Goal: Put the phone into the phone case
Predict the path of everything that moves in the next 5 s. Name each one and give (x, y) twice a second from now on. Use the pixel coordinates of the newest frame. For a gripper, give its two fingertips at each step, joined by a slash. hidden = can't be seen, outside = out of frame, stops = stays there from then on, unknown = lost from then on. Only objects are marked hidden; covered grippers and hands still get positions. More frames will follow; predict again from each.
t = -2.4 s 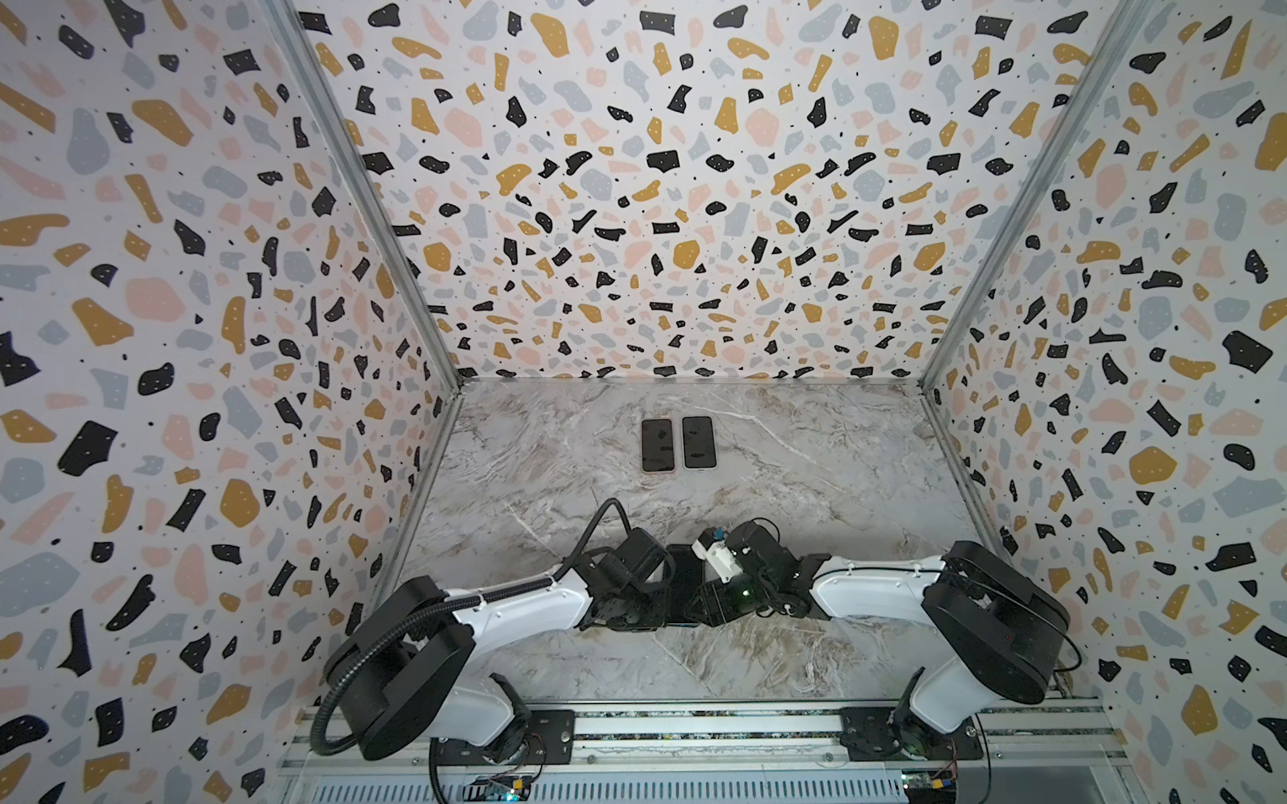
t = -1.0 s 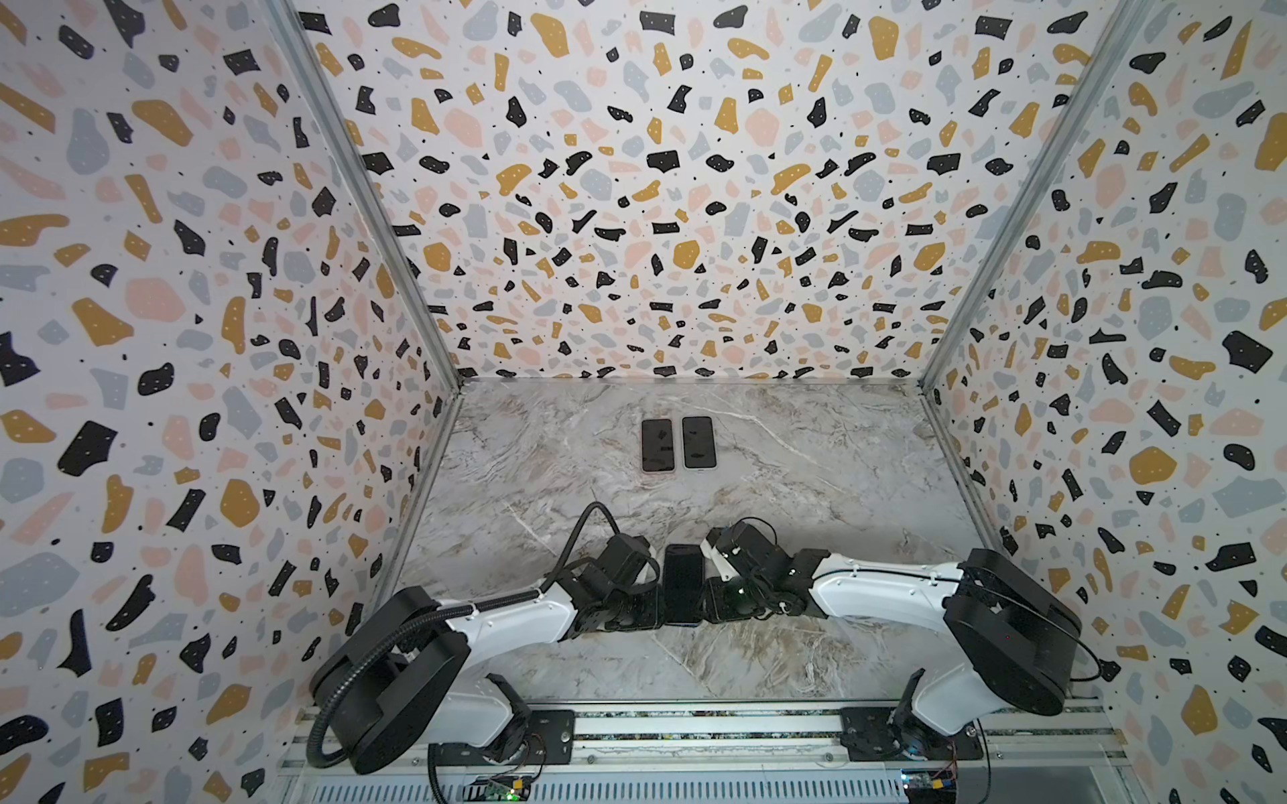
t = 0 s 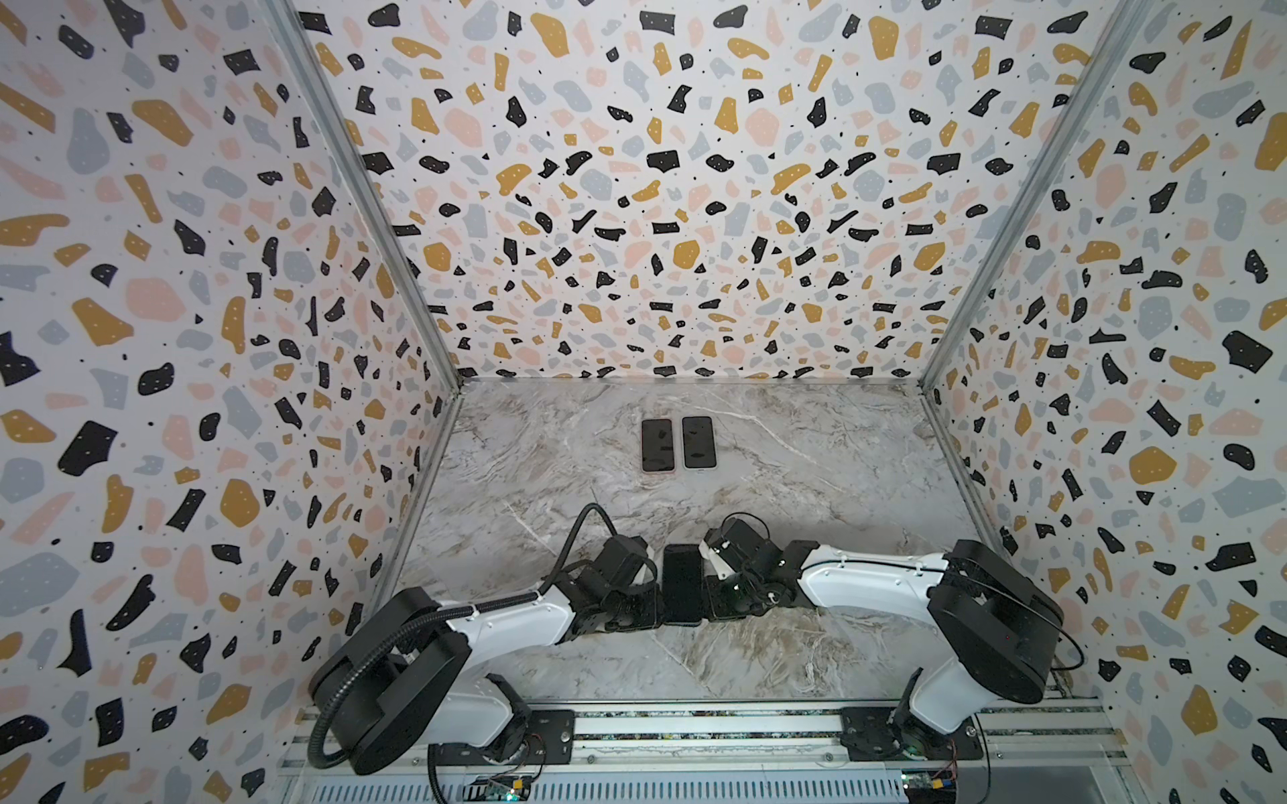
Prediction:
robot's right gripper: (694, 613)/(697, 613) (694, 615)/(697, 615) (694, 615)/(696, 615) (695, 608)/(698, 608) (697, 588)/(705, 588) (704, 588)/(712, 588) (709, 595)/(715, 595) stops

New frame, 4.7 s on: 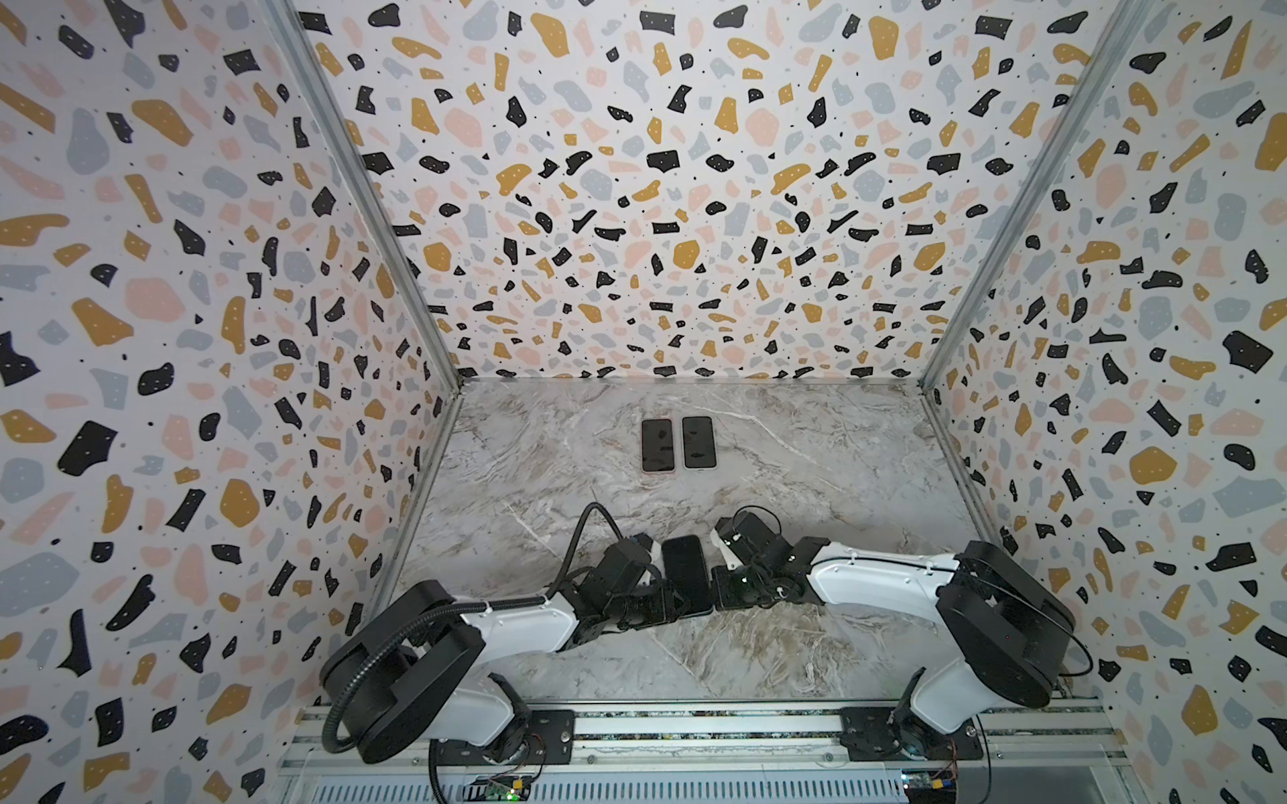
robot's left gripper: (671, 608)/(688, 605) (671, 612)/(690, 609) (671, 614)/(686, 611) (670, 613)/(684, 609) (666, 607)/(681, 604) (666, 612)/(681, 610) (650, 594)/(677, 595) (669, 575)/(717, 585) (673, 585)/(722, 597) stops
robot's right gripper: (705, 598)/(707, 598) (702, 602)/(708, 602) (703, 605)/(706, 605) (702, 607)/(703, 607) (691, 611)/(692, 611) (697, 595)/(703, 595) (706, 568)/(729, 564) (748, 563)/(784, 561) stops

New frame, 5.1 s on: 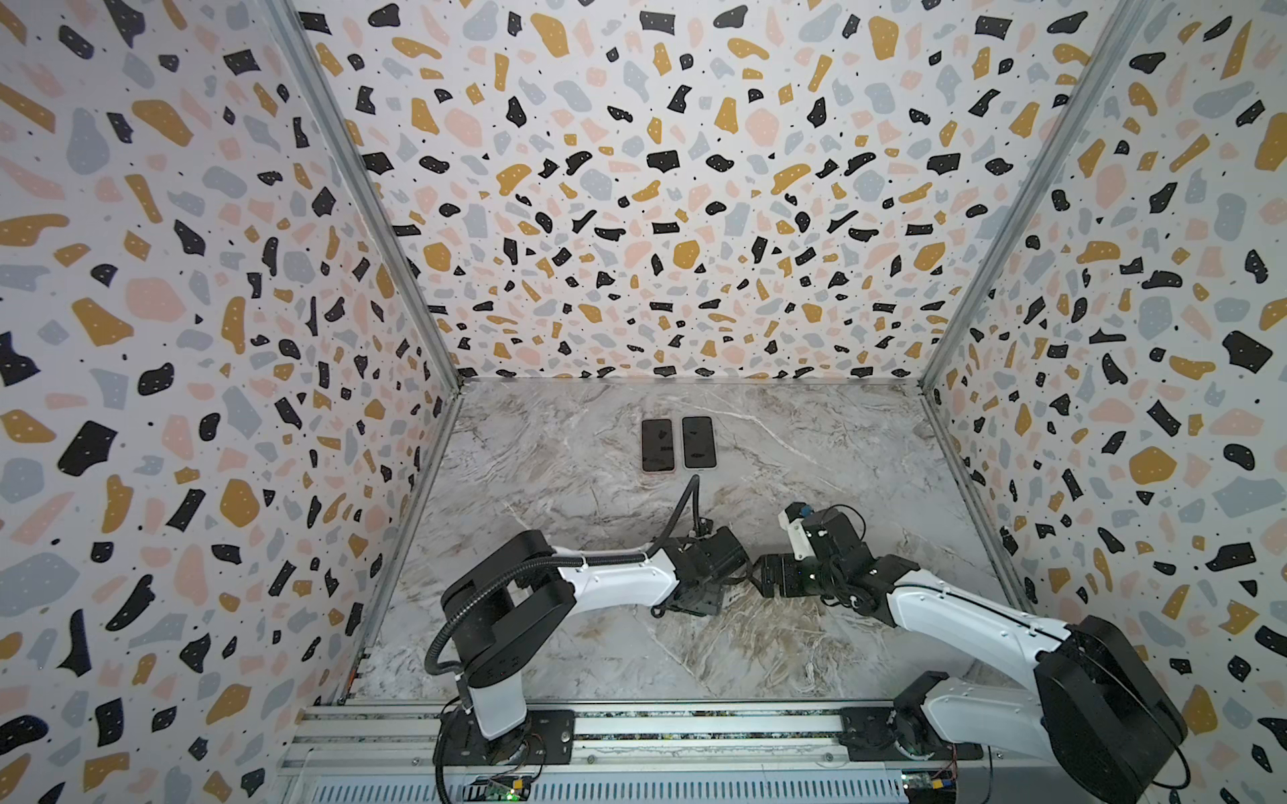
black phone in case: (696, 575) (696, 575) (691, 575) (688, 568) (670, 537) (648, 499) (629, 472) (613, 450) stops
robot's left gripper: (678, 588)/(713, 596) (677, 588)/(712, 594) (670, 589)/(705, 592) (668, 582)/(703, 584) (652, 566)/(687, 566) (637, 515)/(671, 516) (605, 460)/(638, 462) (589, 449)/(620, 450) (595, 454)/(625, 454) stops
robot's right gripper: (747, 571)/(784, 569) (747, 571)/(786, 569) (748, 570)/(786, 569) (751, 558)/(792, 554) (748, 559)/(790, 555) (728, 521)/(770, 515) (704, 492)/(745, 485) (710, 483)/(749, 478) stops

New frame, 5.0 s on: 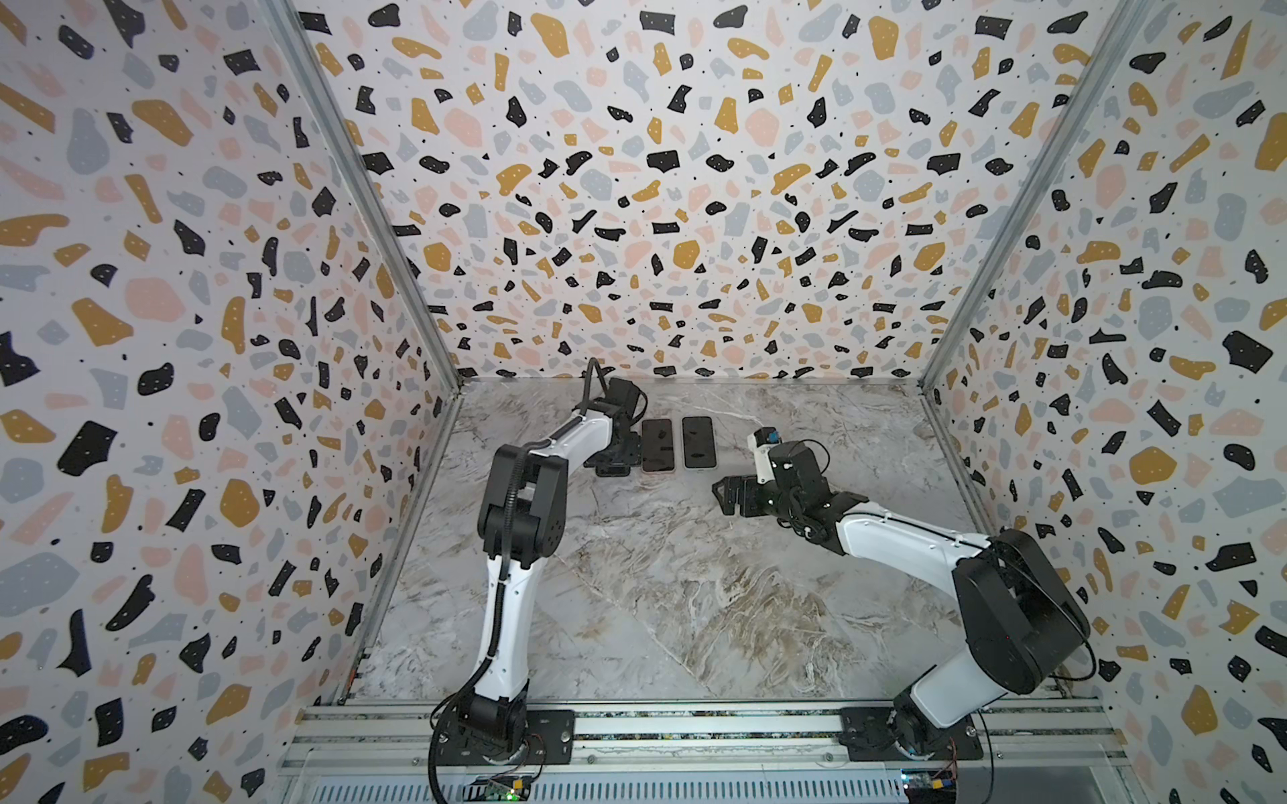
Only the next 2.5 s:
robot's left gripper: (598, 457)/(629, 456) (576, 443)/(621, 441) (527, 466)/(573, 462) (503, 491)/(542, 488) (498, 487)/(538, 484) (486, 494)/(535, 489)
robot's right gripper: (715, 486)/(753, 483) (761, 479)/(805, 473) (820, 505)/(869, 496) (844, 496)/(894, 495) stops

